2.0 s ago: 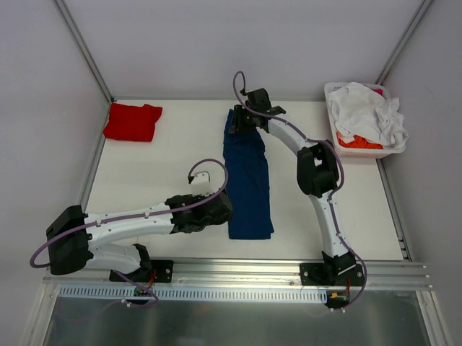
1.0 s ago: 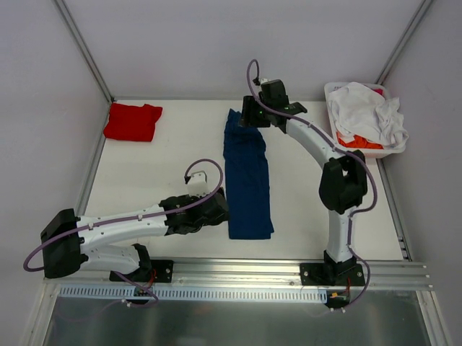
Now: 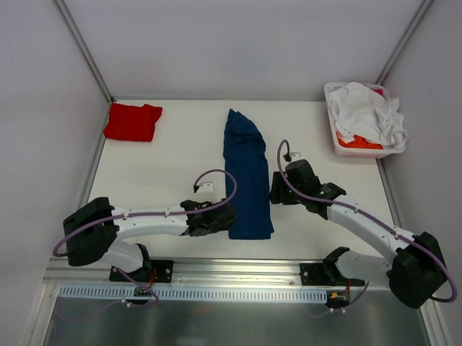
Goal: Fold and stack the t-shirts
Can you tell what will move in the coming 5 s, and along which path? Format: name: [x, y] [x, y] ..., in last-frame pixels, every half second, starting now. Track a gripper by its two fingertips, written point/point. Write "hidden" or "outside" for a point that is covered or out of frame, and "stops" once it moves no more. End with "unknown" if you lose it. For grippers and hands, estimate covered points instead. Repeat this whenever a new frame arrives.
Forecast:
dark blue t-shirt: [247, 177] [247, 177] [247, 177] [247, 177] [247, 177] [247, 177] [247, 177] [245, 172] [245, 165] [245, 160] [245, 156]
robot's left gripper: [201, 226]/[226, 222] [207, 225]/[233, 221] [220, 223]/[244, 218] [226, 232]/[249, 227] [231, 232]/[251, 227] [234, 232]/[244, 230] [238, 232]/[239, 232] [238, 222]/[239, 221] [229, 196]/[230, 196] [231, 177]/[232, 177] [230, 170]/[231, 170]
robot's right gripper: [270, 196]/[283, 196] [267, 218]/[279, 217] [266, 226]/[279, 226] [264, 228]/[277, 227] [263, 229]/[274, 228] [266, 228]/[269, 228] [266, 228]/[266, 228] [261, 210]/[261, 210] [265, 191]/[265, 191] [267, 173]/[268, 173] [264, 164]/[264, 164]

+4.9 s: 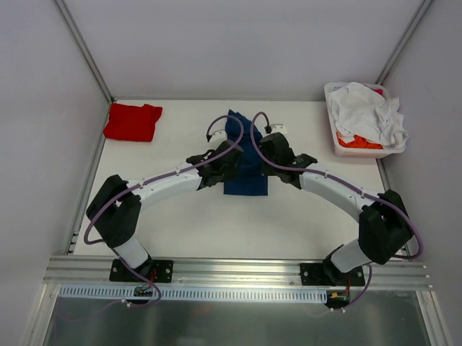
robot's left gripper: [231, 172]/[232, 172] [229, 170]/[230, 169] [230, 167]/[232, 167] [208, 166]/[231, 161] [202, 168]/[226, 163] [203, 181]/[227, 176] [204, 186]/[228, 181] stops
robot's right gripper: [265, 166]/[266, 166] [262, 162]/[262, 162] [262, 162]/[263, 162] [266, 153]/[276, 153] [270, 157]/[280, 157] [258, 171]/[268, 170] [252, 181]/[262, 179] [243, 170]/[253, 169] [248, 154]/[258, 154] [265, 148]/[274, 148] [274, 172]/[283, 173]

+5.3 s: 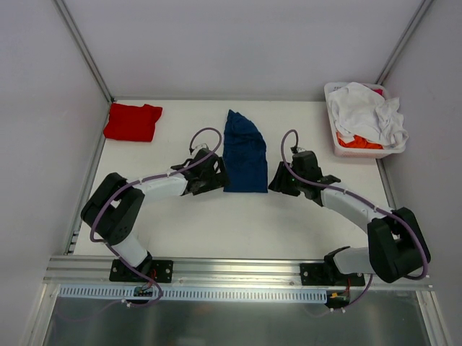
dark blue t-shirt: [245, 154] [245, 154] [245, 154] [245, 154] [244, 155] [243, 161] [242, 178] [243, 197] [241, 206] [240, 204] [239, 197]
robot's left gripper: [207, 189]/[229, 182] [215, 186]/[235, 180] [219, 185]/[237, 178] [223, 185]/[237, 179] [225, 187]/[230, 185] [227, 191]/[227, 190] [225, 215]/[225, 214] [228, 234]/[229, 233] [233, 238]/[234, 238] [220, 226]/[221, 226] [217, 208]/[218, 208]
robot's right gripper: [269, 187]/[279, 189] [263, 189]/[271, 192] [264, 189]/[274, 194] [260, 185]/[267, 188] [261, 186]/[263, 187] [262, 189]/[262, 189] [261, 209]/[261, 209] [267, 225]/[267, 225] [256, 229]/[256, 229] [264, 217]/[264, 217] [269, 206]/[269, 206]

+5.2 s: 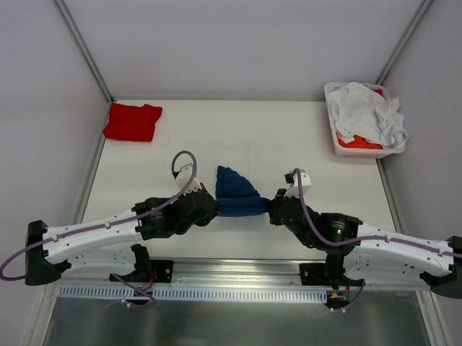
dark blue t-shirt: [239, 195] [240, 194] [240, 192] [239, 188] [238, 184] [238, 183] [238, 180] [237, 180] [235, 181] stops
robot's left gripper: [217, 203]/[217, 203] [215, 191]/[216, 191] [217, 175]/[218, 175] [216, 170]/[217, 170] [217, 164]/[218, 164] [203, 163]/[226, 157] [198, 151]/[222, 144] [204, 162]/[227, 156] [213, 185]/[234, 178] [215, 184]/[235, 176] [208, 185]/[230, 178]
robot's right gripper: [268, 202]/[268, 202] [265, 190]/[265, 190] [265, 176]/[265, 176] [261, 171]/[261, 171] [259, 166]/[259, 166] [257, 163]/[267, 163] [265, 150]/[275, 150] [250, 162]/[259, 162] [241, 184]/[249, 184] [237, 184]/[244, 185] [243, 167]/[252, 167]

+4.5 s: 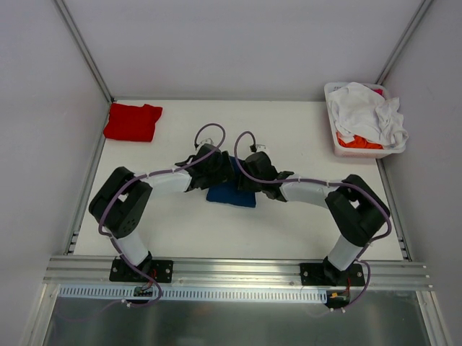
dark blue t-shirt: [232, 182] [232, 183] [232, 184] [231, 184] [228, 173] [210, 150] [191, 130] [174, 115] [155, 109] [141, 114] [145, 114]
robot's left gripper: [215, 183]/[236, 176] [208, 185]/[230, 178] [206, 192]/[226, 185] [218, 188]/[219, 188] [217, 175]/[218, 175] [204, 144]/[205, 144] [186, 123]/[187, 122] [164, 104]/[165, 103] [152, 102]/[154, 102] [129, 104]/[130, 104] [139, 103]/[140, 103]
robot's right gripper: [236, 183]/[244, 184] [243, 169]/[252, 169] [258, 161]/[268, 160] [261, 160]/[271, 160] [262, 165]/[271, 165] [263, 167]/[273, 166] [266, 167]/[275, 167] [265, 167]/[274, 167] [266, 167]/[275, 167] [265, 173]/[274, 173] [261, 179]/[270, 178]

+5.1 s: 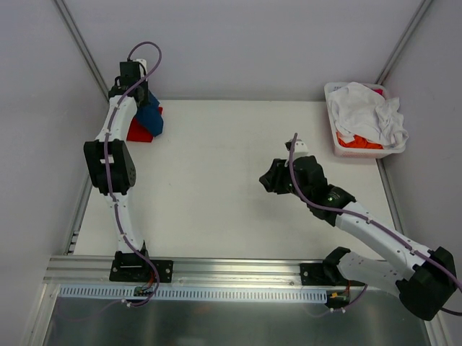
dark blue t-shirt: [147, 113] [141, 112] [136, 111] [133, 111] [132, 111] [132, 111] [132, 111] [132, 111] [133, 113] [134, 118] [134, 119]
folded red t-shirt: [132, 123] [133, 123] [133, 123] [134, 123] [134, 123] [134, 123] [134, 123] [134, 123] [137, 123] [141, 127] [141, 127]
robot's left gripper: [141, 102]/[142, 102] [134, 96]/[136, 96] [124, 110]/[125, 110] [107, 112]/[130, 110] [93, 104]/[117, 99] [100, 76]/[126, 70] [115, 103]/[138, 99] [103, 117]/[124, 108] [117, 128]/[134, 116] [119, 134]/[136, 120] [105, 110]/[124, 95]
robot's right gripper: [261, 178]/[269, 178] [259, 180]/[267, 180] [263, 181]/[271, 180] [263, 181]/[271, 180] [262, 184]/[270, 183] [260, 184]/[268, 184] stops

